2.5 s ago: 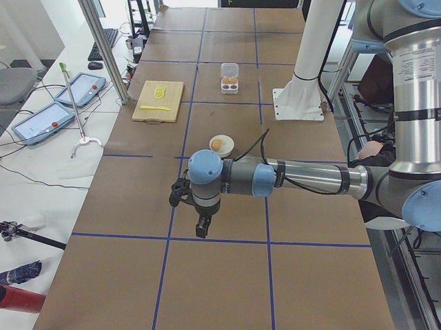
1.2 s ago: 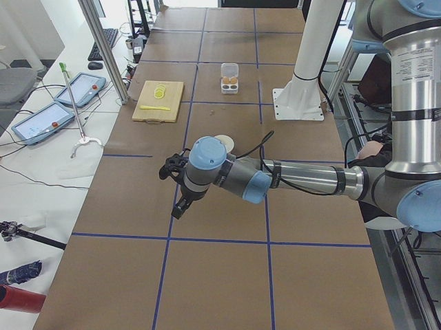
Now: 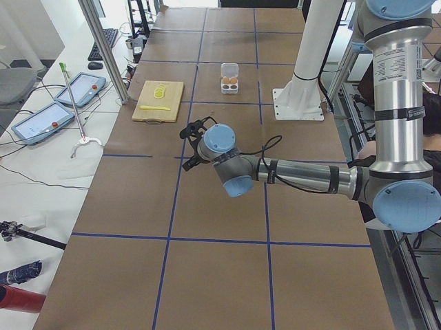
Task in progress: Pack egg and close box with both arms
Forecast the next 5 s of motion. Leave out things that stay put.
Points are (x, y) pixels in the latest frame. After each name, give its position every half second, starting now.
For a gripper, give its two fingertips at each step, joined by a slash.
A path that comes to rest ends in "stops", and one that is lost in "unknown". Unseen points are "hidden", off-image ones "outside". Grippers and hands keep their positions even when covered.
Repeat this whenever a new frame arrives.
robot's left gripper: (189, 166)/(207, 153) (203, 152)/(214, 137) (214, 148)/(221, 133) (215, 148)/(220, 135) (215, 148)/(220, 136) stops

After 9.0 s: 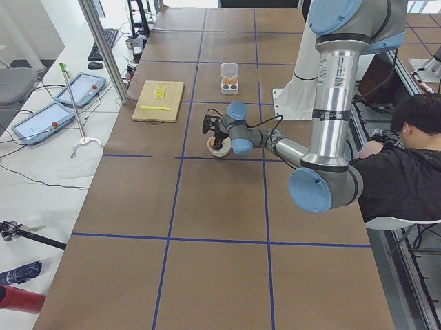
brown egg: (215, 144) (214, 144) (214, 145) (213, 145) (213, 145) (213, 145) (213, 145) (213, 139) (212, 131) (212, 120) (213, 102)
robot's left gripper: (214, 148)/(215, 137) (214, 149)/(214, 139) (214, 151)/(214, 141) (213, 151)/(213, 142) (212, 151)/(213, 142) (213, 151)/(213, 142) (212, 150)/(213, 142) (212, 146)/(212, 139) (212, 138)/(213, 131) (209, 124)/(210, 116) (206, 97)/(208, 90)

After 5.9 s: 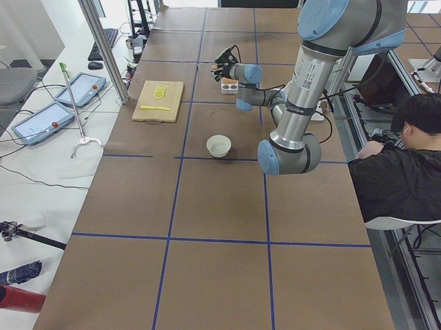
brown egg: (214, 68) (219, 71) (223, 73) (227, 77) (230, 81) (232, 83) stops
robot's left gripper: (212, 72)/(217, 67) (215, 67)/(221, 63) (220, 70)/(227, 68) (226, 75)/(233, 73) (229, 77)/(235, 76) (229, 79)/(236, 78) (230, 80)/(236, 79) (230, 79)/(237, 78) (230, 79)/(238, 77) (229, 77)/(238, 75) (226, 74)/(237, 68)

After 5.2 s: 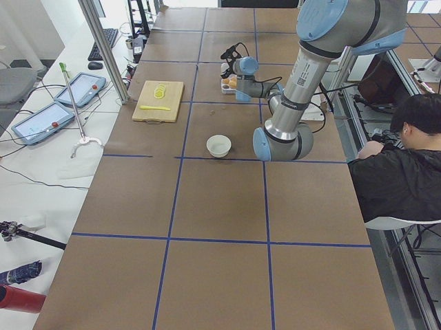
robot's left gripper: (224, 73)/(235, 63) (208, 84)/(217, 73) (175, 101)/(187, 93) (157, 162)/(170, 150) (175, 217)/(183, 196) (194, 246)/(198, 221) (192, 245)/(196, 219) (190, 243)/(195, 217) (187, 241)/(192, 216) stops
robot's right gripper: (225, 2)/outside (225, 1)/outside (225, 2)/outside (225, 2)/outside (224, 1)/outside (221, 4)/outside (218, 24)/(218, 19) (219, 48)/(220, 44) (227, 69)/(228, 65) (227, 71)/(228, 68) (221, 66)/(222, 59)

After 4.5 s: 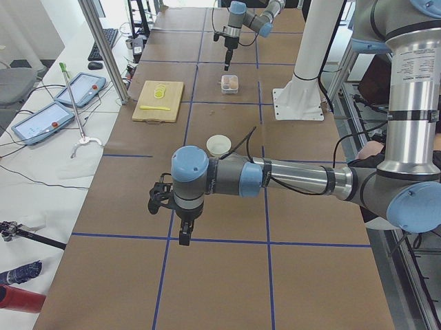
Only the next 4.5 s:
robot's right gripper: (226, 71)/(228, 67) (220, 65)/(222, 58) (217, 48)/(216, 40) (220, 21)/(217, 14) (223, 8)/(220, 1) (226, 5)/outside stops

